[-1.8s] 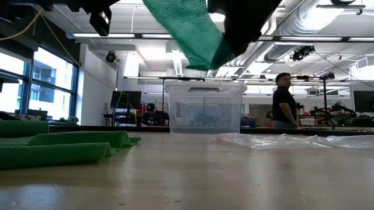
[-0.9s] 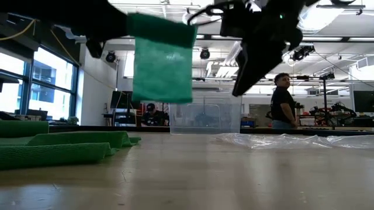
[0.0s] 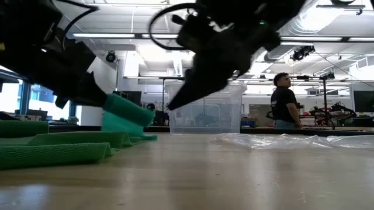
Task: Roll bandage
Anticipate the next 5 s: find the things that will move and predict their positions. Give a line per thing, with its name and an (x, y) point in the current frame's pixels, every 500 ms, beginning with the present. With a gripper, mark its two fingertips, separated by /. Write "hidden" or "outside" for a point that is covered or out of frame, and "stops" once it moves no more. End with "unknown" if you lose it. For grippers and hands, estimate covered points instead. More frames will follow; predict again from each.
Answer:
green bandage roll: (127, 118) (124, 123) (123, 123) (122, 122) (121, 122) (119, 124) (119, 124) (125, 110) (146, 77) (162, 58) (162, 61)
robot's left gripper: (115, 105)/(115, 105) (109, 112)/(109, 112) (109, 112)/(109, 112) (107, 111)/(107, 111) (107, 111)/(108, 111) (103, 116)/(103, 116) (102, 116)/(102, 116) (109, 94)/(109, 94) (125, 47)/(125, 47) (138, 36)/(138, 36) (138, 36)/(138, 36)
robot's right gripper: (169, 106)/(167, 108) (134, 138)/(134, 134) (146, 138)/(146, 138) (149, 92)/(149, 92) (121, 123)/(121, 122) (127, 137)/(128, 133) (129, 143)/(129, 143) (162, 113)/(162, 113) (239, 43)/(239, 43) (261, 74)/(261, 74) (235, 86)/(236, 86)

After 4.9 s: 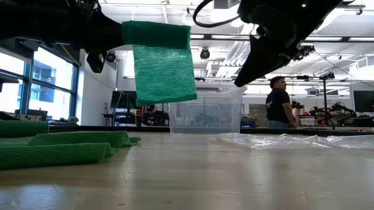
green bandage roll: (162, 61) (162, 60) (162, 60) (162, 51) (160, 41) (156, 20) (169, 13) (182, 7) (189, 14) (193, 24) (195, 23)
robot's left gripper: (138, 36)/(138, 36) (138, 35)/(138, 35) (138, 35)/(138, 35) (135, 22)/(135, 22) (132, 16)/(132, 16) (120, 6)/(120, 6) (134, 41)/(134, 40) (141, 18)/(141, 17) outside outside (124, 56)/(124, 56)
robot's right gripper: (236, 85)/(236, 85) (233, 79)/(237, 82) (225, 63)/(225, 69) (207, 69)/(210, 78) (172, 58)/(176, 65) (169, 28)/(169, 28) outside outside (222, 77)/(222, 77) (243, 85)/(243, 85) outside

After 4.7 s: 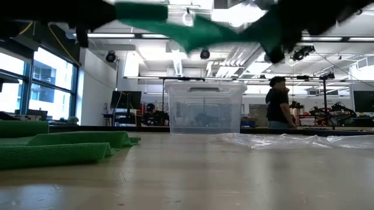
green bandage roll: (195, 28) (195, 20) (195, 12) (194, 10) (186, 20) (167, 6) (165, 23) (162, 28) (170, 18) (178, 8) (176, 3)
robot's left gripper: (126, 14)/(126, 14) (117, 70)/(117, 70) (119, 48)/(119, 47) outside outside (148, 24)/(148, 24) (147, 38)/(147, 38) (136, 43)/(136, 43) outside outside outside
robot's right gripper: (240, 38)/(240, 38) outside outside (205, 48)/(205, 48) (195, 62)/(195, 62) outside outside outside outside (168, 31)/(168, 31) (157, 5)/(158, 8)

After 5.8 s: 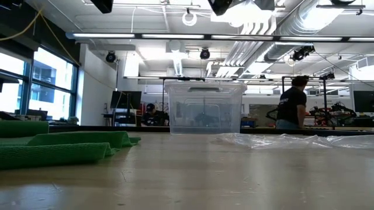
green bandage roll: hidden hidden (154, 9) (166, 13) (156, 53) (132, 106) (126, 121) (156, 80) (163, 74) (150, 99) (136, 123)
robot's left gripper: outside outside outside outside (163, 43)/(163, 43) (121, 108)/(121, 108) (116, 113)/(116, 113) (150, 71)/(150, 70) (140, 107)/(140, 107) (132, 116)/(132, 116) (121, 127)/(121, 127)
robot's right gripper: outside outside (193, 19)/(192, 37) (225, 34)/(221, 43) (267, 7)/(251, 30) (219, 12)/(209, 35) (150, 86)/(154, 90) (222, 77)/(213, 83) (210, 19)/(200, 39) (176, 90)/(175, 92) (132, 102)/(137, 105)

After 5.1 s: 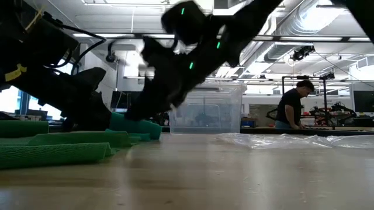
green bandage roll: (134, 128) (133, 128) (134, 127) (147, 113) (150, 102) (152, 87) (153, 77) (154, 67) (158, 60) (158, 55) (160, 53)
robot's left gripper: (120, 127)/(120, 127) (120, 126)/(120, 126) (121, 123)/(121, 123) (124, 110)/(124, 110) (121, 113)/(121, 112) (121, 111)/(121, 111) (128, 93)/(128, 93) (142, 76)/(142, 76) (138, 69)/(138, 69) (142, 64)/(142, 64) (139, 65)/(139, 65)
robot's right gripper: (126, 116)/(132, 118) (137, 136)/(143, 134) (155, 141)/(155, 141) (195, 127)/(195, 127) (184, 89)/(184, 89) (178, 66)/(178, 66) (178, 69)/(178, 69) (152, 45)/(152, 45) (171, 51)/(171, 51) (163, 40)/(163, 40) (177, 21)/(177, 21)

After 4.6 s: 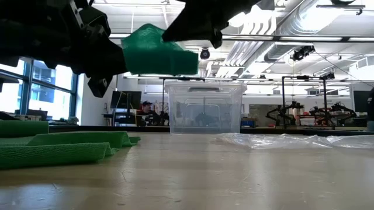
green bandage roll: (158, 54) (160, 52) (153, 81) (147, 103) (144, 109) (140, 113) (139, 120) (138, 127) (134, 128) stops
robot's left gripper: (142, 65)/(142, 65) (138, 64)/(138, 64) (134, 75)/(134, 75) (128, 105)/(127, 105) (126, 104)/(126, 104) (123, 110)/(123, 110) (123, 113)/(123, 113) (120, 121)/(120, 121) (117, 127)/(115, 128) (122, 121)/(110, 133) (120, 116)/(110, 126)
robot's right gripper: (164, 37)/(164, 37) (179, 27)/(179, 27) (179, 71)/(179, 71) (173, 116)/(173, 116) (167, 113)/(172, 116) (173, 120)/(180, 124) (187, 124)/(192, 126) (193, 108)/(193, 109) (156, 70)/(159, 81) (155, 72)/(160, 82) (152, 80)/(156, 87)

